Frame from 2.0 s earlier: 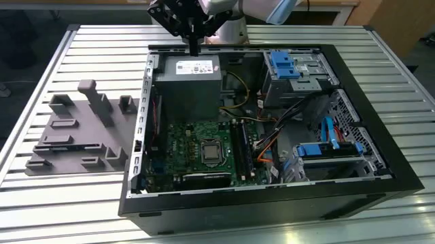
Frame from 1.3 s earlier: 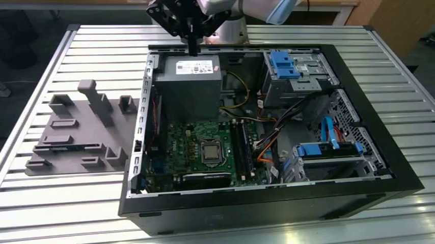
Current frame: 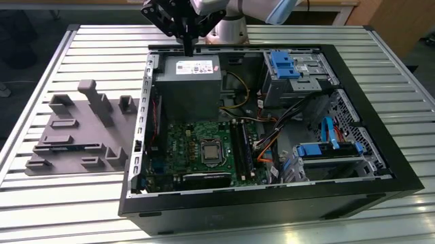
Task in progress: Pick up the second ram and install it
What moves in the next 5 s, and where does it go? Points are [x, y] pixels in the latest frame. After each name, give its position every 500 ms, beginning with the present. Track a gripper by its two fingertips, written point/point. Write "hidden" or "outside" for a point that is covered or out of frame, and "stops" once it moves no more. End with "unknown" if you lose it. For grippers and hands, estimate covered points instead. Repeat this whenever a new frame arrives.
gripper: [190, 56]/[190, 56] [189, 56]/[188, 56] [188, 56]/[188, 56] [187, 56]/[187, 56] [186, 56]/[186, 56] [185, 56]/[185, 56] [184, 56]/[184, 56] [184, 56]/[183, 56] [183, 57]/[183, 57] stops

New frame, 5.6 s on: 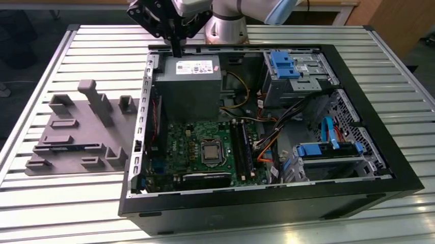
gripper: [179, 57]/[179, 57] [178, 57]/[178, 57] [178, 57]/[177, 57] [176, 57]/[176, 57] [175, 57]/[174, 57] [174, 58]/[174, 58] [173, 58]/[173, 58] [171, 58]/[171, 58] [169, 58]/[169, 58] [167, 58]/[167, 58] [165, 58]/[165, 58]

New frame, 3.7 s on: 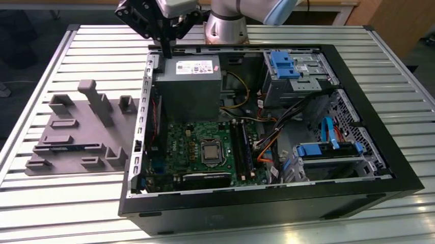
gripper: [170, 58]/[170, 58] [168, 58]/[168, 58] [167, 58]/[166, 58] [164, 58]/[164, 58] [162, 58]/[162, 58] [160, 58]/[160, 58] [158, 59]/[158, 59] [156, 59]/[156, 59] [154, 59]/[154, 59] [152, 59]/[152, 59] [150, 59]/[150, 59]

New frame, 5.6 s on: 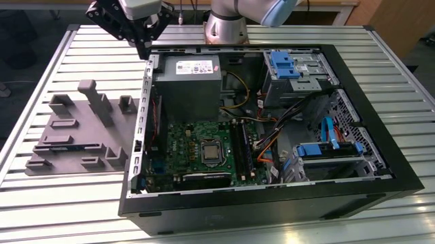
gripper: [147, 59]/[147, 59] [145, 59]/[144, 59] [142, 59]/[142, 59] [140, 59]/[139, 59] [137, 60]/[136, 60] [134, 60]/[134, 60] [131, 60]/[131, 60] [128, 60]/[128, 60] [126, 60]/[126, 60] [124, 60]/[124, 60] [122, 60]/[121, 60]

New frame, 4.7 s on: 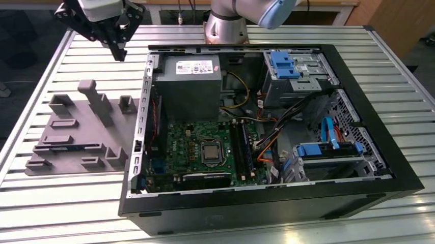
gripper: [123, 60]/[123, 60] [121, 60]/[120, 60] [118, 61]/[118, 61] [116, 61]/[116, 61] [114, 61]/[114, 61] [112, 61]/[112, 61] [110, 61]/[110, 61] [108, 61]/[107, 61] [104, 62]/[104, 62] [101, 62]/[101, 62] [98, 64]/[98, 64]

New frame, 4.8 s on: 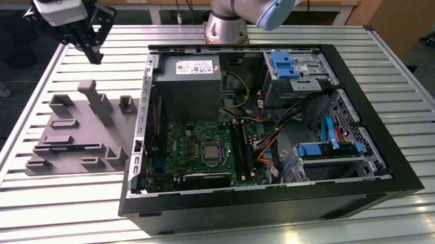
gripper: [99, 63]/[99, 63] [96, 65]/[96, 65] [90, 66]/[90, 66] [85, 67]/[85, 67] [80, 69]/[80, 69] [74, 71]/[74, 71] [68, 74]/[68, 74] [62, 77]/[62, 77] [51, 79]/[51, 79] [40, 80]/[39, 80] [29, 81]/[29, 81]

